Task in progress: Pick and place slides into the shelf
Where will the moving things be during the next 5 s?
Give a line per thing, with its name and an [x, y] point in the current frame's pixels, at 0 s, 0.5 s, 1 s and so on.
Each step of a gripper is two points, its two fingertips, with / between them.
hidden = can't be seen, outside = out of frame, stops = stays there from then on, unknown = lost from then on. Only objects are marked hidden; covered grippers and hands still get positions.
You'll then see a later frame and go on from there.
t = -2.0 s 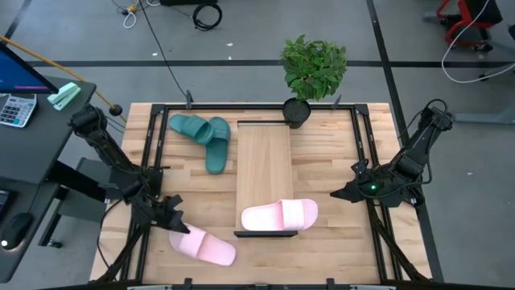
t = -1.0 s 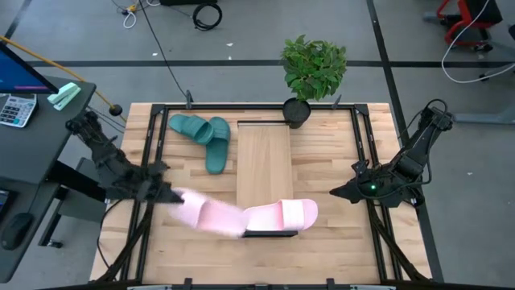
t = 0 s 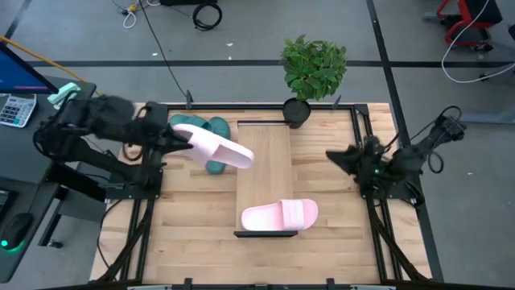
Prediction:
pink slide sandal: [211, 147] [244, 143] [255, 143] [249, 146] [244, 151] [246, 151] [249, 150] [249, 151] [249, 154] [256, 145] [266, 126]
robot's left gripper: [195, 144]/[195, 145] [229, 140]/[229, 140] [241, 139]/[241, 139] [237, 142]/[236, 143] [231, 148]/[231, 148] [233, 147]/[233, 147] [239, 147]/[238, 147] [240, 146]/[240, 146] [242, 143]/[241, 145] [242, 137]/[242, 140] [242, 113]/[242, 116]
robot's right gripper: [328, 155]/[326, 152] [319, 142]/[321, 133] [301, 131]/[304, 122] [277, 147]/[280, 136] [255, 128]/[260, 115] [241, 133]/[246, 118] [237, 137]/[242, 123] [238, 131]/[240, 125] [239, 130]/[240, 127] [243, 126]/[244, 123] [262, 111]/[263, 108]

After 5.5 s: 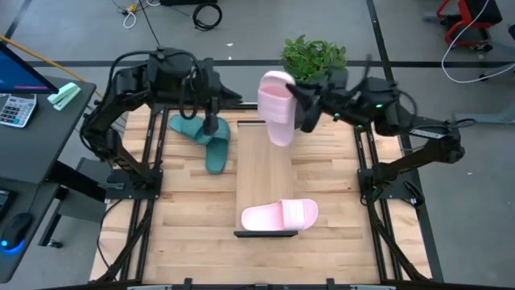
pink slide sandal: [277, 108] [295, 96] [313, 84] [332, 72] [320, 71] [310, 68] [306, 62] [306, 60] [305, 59] [300, 80] [296, 105]
robot's left gripper: [242, 99]/[242, 103] [245, 102]/[245, 108] [273, 103]/[274, 109] [274, 89]/[272, 92] [272, 87]/[268, 94] [274, 89]/[270, 97] [274, 91]/[271, 98] [273, 89]/[273, 91] [272, 85]/[272, 86] [271, 87]/[271, 89] [269, 119]/[269, 120]
robot's right gripper: [288, 83]/[290, 81] [325, 73]/[326, 69] [342, 67]/[343, 63] [363, 57]/[365, 53] [352, 56]/[353, 52] [342, 55]/[343, 50] [341, 46]/[342, 43] [342, 46]/[343, 42] [331, 56]/[336, 42] [345, 62]/[353, 45] [348, 88]/[353, 75]

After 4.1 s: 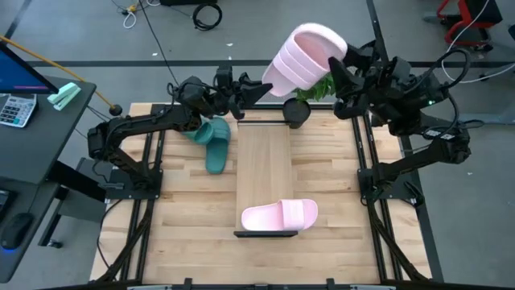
pink slide sandal: [304, 59] [300, 85] [295, 111] [289, 136] [278, 158] [278, 175] [279, 181] [277, 181] [277, 180] [278, 182] [284, 163]
robot's left gripper: [272, 84]/[271, 86] [273, 93]/[272, 95] [266, 124]/[266, 125] [246, 145]/[247, 145] [238, 162]/[239, 163] [243, 176]/[245, 177] [247, 179]/[249, 181] [244, 180]/[246, 181] [242, 182]/[244, 182] [244, 181]/[246, 181] [251, 163]/[252, 163]
robot's right gripper: [330, 57]/[337, 40] [346, 67]/[353, 51] [347, 92]/[353, 79] [342, 96]/[349, 83] [334, 104]/[343, 92] [328, 112]/[336, 100] stops

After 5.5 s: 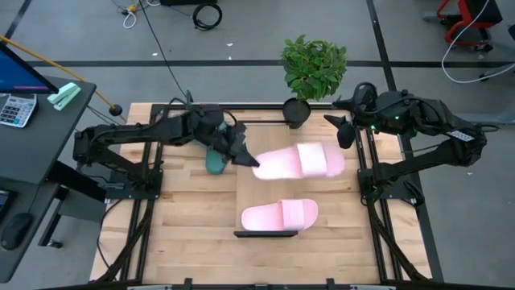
pink slide sandal: [299, 161] [290, 176] [280, 176] [277, 180] [276, 184] stops
robot's left gripper: [257, 168]/[258, 167] [253, 175]/[254, 175] [243, 177]/[244, 176] [242, 183]/[243, 182] [241, 184]/[242, 183] [240, 185]/[241, 185] [242, 184]/[244, 184] [242, 185]/[244, 185] [243, 185]/[244, 185] [246, 190]/[247, 190] [246, 189]/[247, 189]
robot's right gripper: [324, 116]/[332, 104] [323, 117]/[331, 105] [323, 117]/[331, 105] [320, 117]/[329, 106] [319, 145]/[320, 131] [327, 160]/[326, 146] stops

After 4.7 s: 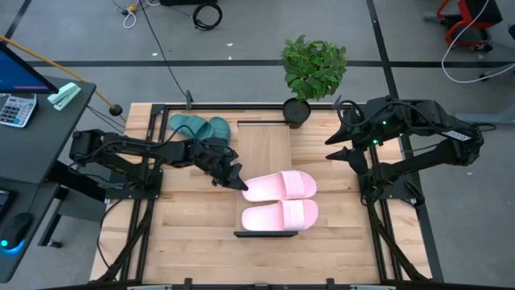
robot's left gripper: [245, 191]/[247, 191] [246, 186]/[247, 186] [244, 187]/[246, 186] [242, 188]/[244, 188] [241, 188]/[242, 188] [243, 186]/[244, 186] [243, 187]/[245, 187] [242, 187]/[245, 187] [240, 187]/[246, 185] [236, 186]/[243, 185] [228, 173]/[235, 172]

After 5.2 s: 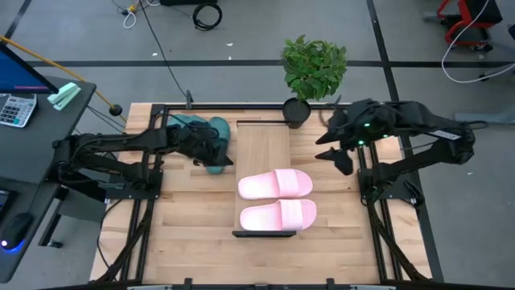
robot's left gripper: [227, 165]/[233, 164] [221, 149]/[225, 150] [202, 122]/[203, 124] [203, 126]/[203, 129] [204, 133]/[204, 137] [204, 134]/[204, 138] [201, 134]/[204, 138] [185, 132]/[190, 135] [192, 138]/[198, 144] [192, 136]/[199, 142] [195, 139]/[202, 147]
robot's right gripper: [316, 157]/[316, 144] [292, 163]/[293, 151] [282, 160]/[283, 156] [274, 165]/[274, 164] [277, 170]/[277, 169] [277, 170]/[278, 170] [284, 158]/[286, 154] [301, 147]/[303, 143] [299, 146]/[302, 139] [295, 144]/[298, 137] [295, 144]/[298, 137]

